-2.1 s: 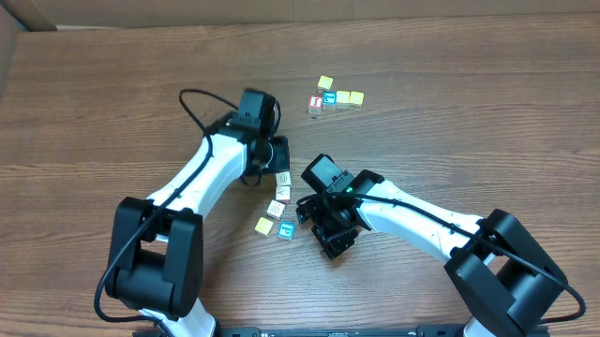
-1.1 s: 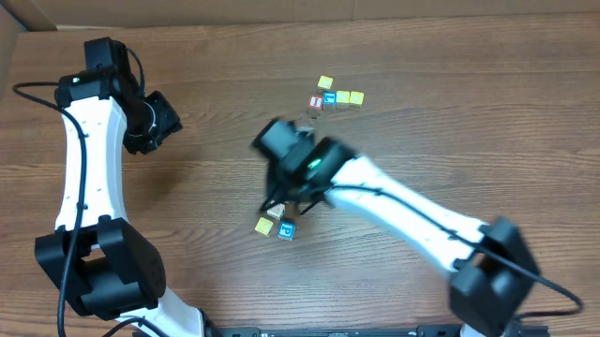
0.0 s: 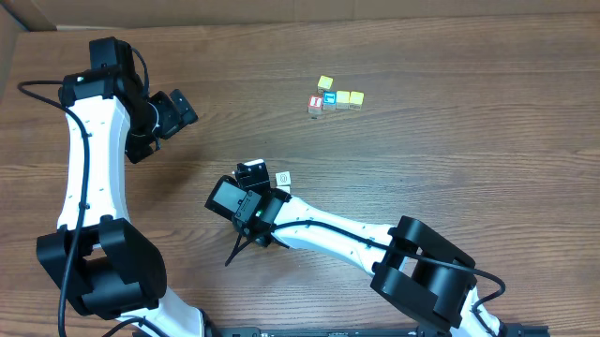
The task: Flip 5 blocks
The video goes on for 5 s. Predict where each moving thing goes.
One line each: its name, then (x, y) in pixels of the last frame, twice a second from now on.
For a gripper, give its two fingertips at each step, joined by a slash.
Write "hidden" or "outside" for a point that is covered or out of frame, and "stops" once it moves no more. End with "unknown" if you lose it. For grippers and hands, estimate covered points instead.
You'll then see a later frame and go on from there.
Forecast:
robot's right gripper: (262, 209)/(262, 209) (271, 215)/(271, 215) (273, 217)/(274, 217) (255, 207)/(260, 205) (290, 212)/(290, 212) (303, 226)/(303, 226) (292, 242)/(292, 242) (291, 253)/(291, 253) (276, 264)/(276, 264) (289, 255)/(289, 255) (281, 259)/(281, 259)

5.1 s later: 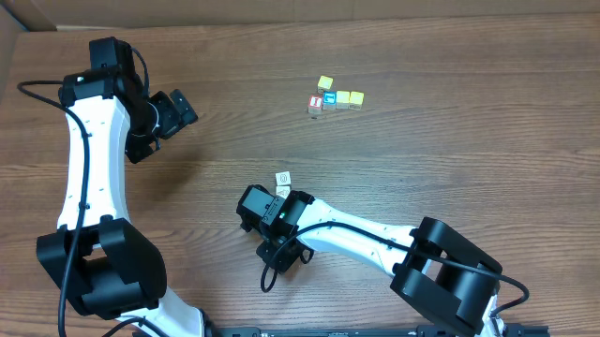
yellow block: hidden hidden (263, 227) (263, 227) (263, 227) (263, 227) hidden hidden hidden (271, 243) (273, 246)
robot's right gripper: (280, 259)/(280, 259) (281, 251)/(281, 251) (287, 241)/(287, 241) (281, 248)/(281, 248) (279, 239)/(279, 239) (278, 237)/(278, 237) (254, 223)/(259, 219) (251, 222)/(258, 217) (251, 238)/(258, 232) stops

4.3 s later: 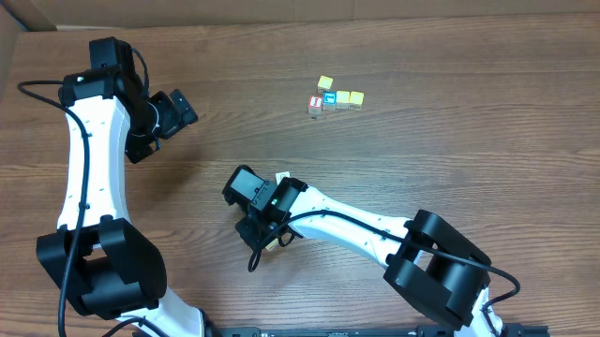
robot's right gripper: (252, 239)/(259, 234) (248, 233)/(255, 227) (260, 244)/(267, 238) (257, 243)/(265, 236) (262, 254)/(262, 254) (258, 257)/(258, 257) (271, 247)/(272, 247) (267, 256)/(267, 256) (291, 254)/(291, 254) (294, 255)/(294, 255) (301, 253)/(301, 253)

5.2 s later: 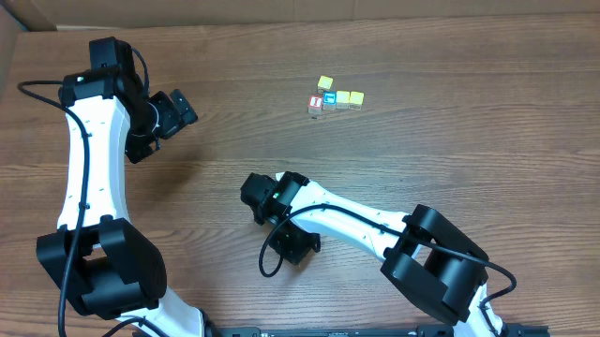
robot's right gripper: (301, 253)/(301, 253) (299, 249)/(299, 249) (299, 244)/(299, 244) (300, 246)/(300, 246) (299, 246)/(299, 246) (296, 245)/(296, 245) (284, 237)/(284, 237) (280, 275)/(280, 275) (286, 260)/(286, 260) (289, 251)/(289, 251) (275, 202)/(275, 202)

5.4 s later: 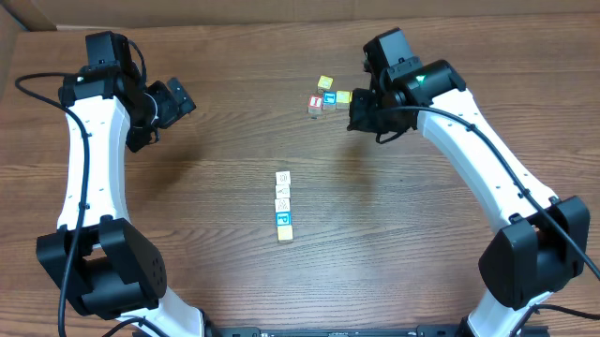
robot's left gripper: (154, 136)/(190, 108) (216, 162)/(216, 162) (255, 197)/(255, 197) (262, 207)/(262, 207) (268, 205)/(268, 205) (270, 203)/(270, 203) (272, 203)/(272, 203) (266, 191)/(266, 191) (267, 190)/(267, 190) (271, 189)/(271, 189) (261, 186)/(261, 186)
robot's right gripper: (357, 122)/(358, 122) (387, 130)/(394, 132) (430, 114)/(460, 128) (431, 111)/(473, 130) stops

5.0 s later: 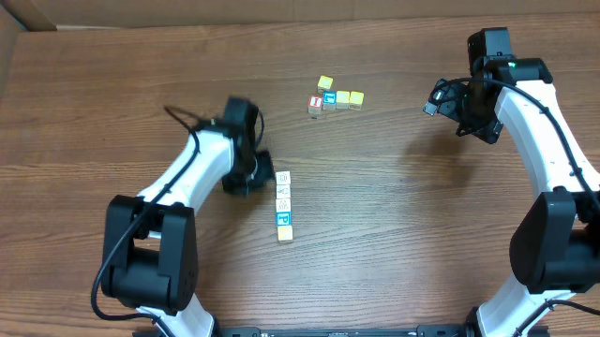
robot's left gripper: (261, 186)/(261, 186) (269, 123)/(269, 123) (282, 141)/(282, 141) (285, 160)/(286, 160) (284, 168)/(284, 168) stops
robot's right gripper: (431, 111)/(473, 130) (431, 111)/(473, 130) (431, 109)/(473, 129) (447, 130)/(447, 130) (440, 136)/(440, 136) (404, 169)/(404, 169) (346, 234)/(346, 234) (318, 236)/(318, 236) (306, 236)/(306, 236) (300, 237)/(300, 237) (297, 238)/(297, 238)

